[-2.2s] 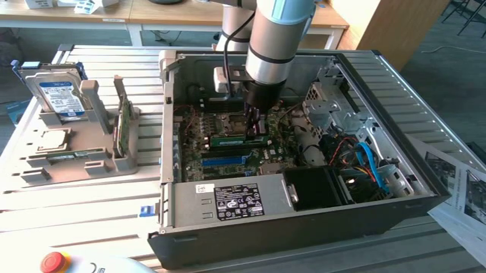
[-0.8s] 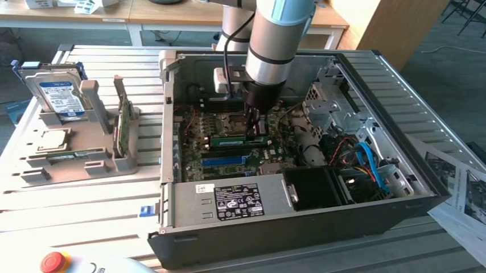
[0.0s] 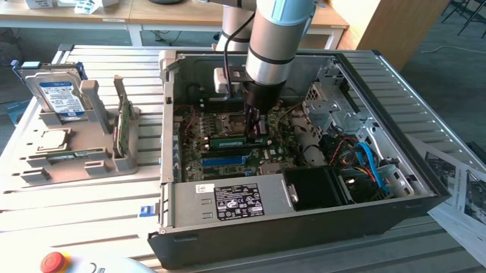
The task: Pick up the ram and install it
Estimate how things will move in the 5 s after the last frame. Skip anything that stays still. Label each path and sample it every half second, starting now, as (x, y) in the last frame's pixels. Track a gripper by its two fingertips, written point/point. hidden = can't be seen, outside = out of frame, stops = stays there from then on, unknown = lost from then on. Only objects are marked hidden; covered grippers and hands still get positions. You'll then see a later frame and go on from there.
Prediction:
gripper: (248, 138)/(248, 141) (247, 136)/(249, 144) (247, 136)/(249, 144) (247, 136)/(249, 144) (247, 136)/(249, 143) (248, 134)/(249, 141) (248, 130)/(250, 138) (249, 126)/(251, 134) (250, 122)/(252, 130) (251, 117)/(253, 125) (252, 114)/(254, 121)

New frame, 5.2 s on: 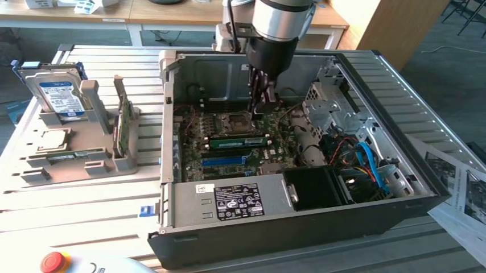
gripper: (252, 112)/(254, 120) (253, 109)/(255, 117) (254, 106)/(256, 114) (254, 104)/(256, 111) (255, 101)/(257, 109) stops

